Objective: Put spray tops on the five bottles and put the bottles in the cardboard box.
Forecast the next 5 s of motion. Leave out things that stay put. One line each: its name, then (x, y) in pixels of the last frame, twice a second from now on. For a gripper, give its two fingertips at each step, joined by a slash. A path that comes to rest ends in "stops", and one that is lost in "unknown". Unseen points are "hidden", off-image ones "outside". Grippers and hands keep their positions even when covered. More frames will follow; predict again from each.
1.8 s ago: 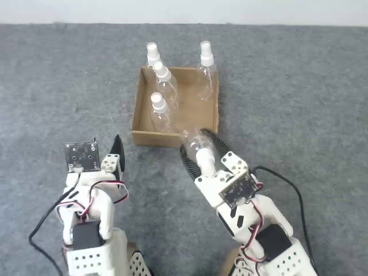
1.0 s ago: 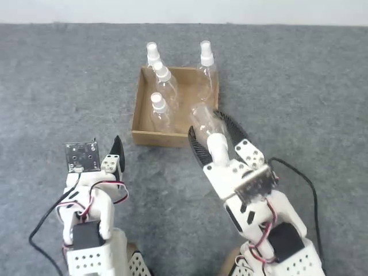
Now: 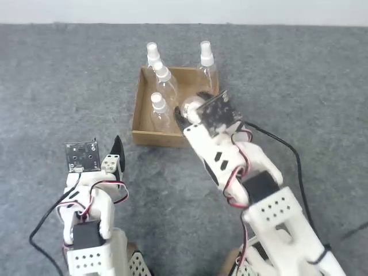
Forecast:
clear spray bottle with white top: (193, 109) (199, 106) (195, 109) (194, 112) (195, 113) (195, 114) hidden hidden hidden (203, 113) (203, 113)
right gripper: (177, 107)/(197, 93) (185, 101)/(207, 93) (182, 103)/(206, 97) (182, 111)/(205, 103) (183, 111)/(205, 103) (184, 111)/(207, 103) (187, 113)/(209, 105) (189, 115)/(211, 107) (192, 119)/(214, 110) (195, 124)/(216, 114) (196, 127)/(219, 116)

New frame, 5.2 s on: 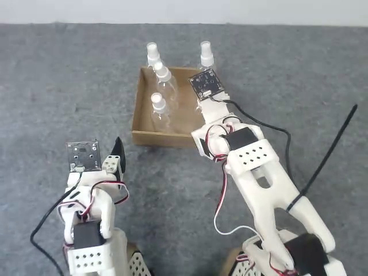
left gripper: (95, 139)/(118, 137) (96, 139)/(119, 136) (96, 138)/(119, 136) (96, 138)/(119, 136) (96, 138)/(119, 136) (96, 138)/(119, 136) (96, 138)/(119, 136) (96, 138)/(119, 136) (99, 149)/(122, 147) (94, 172)/(117, 168) (98, 176)/(121, 171)
right gripper: (197, 128)/(220, 117) (204, 139)/(226, 129) (211, 151)/(232, 141) (227, 165)/(243, 157) (228, 168)/(237, 165) (227, 168)/(236, 166) (227, 175)/(236, 172) (229, 191)/(238, 188) stops

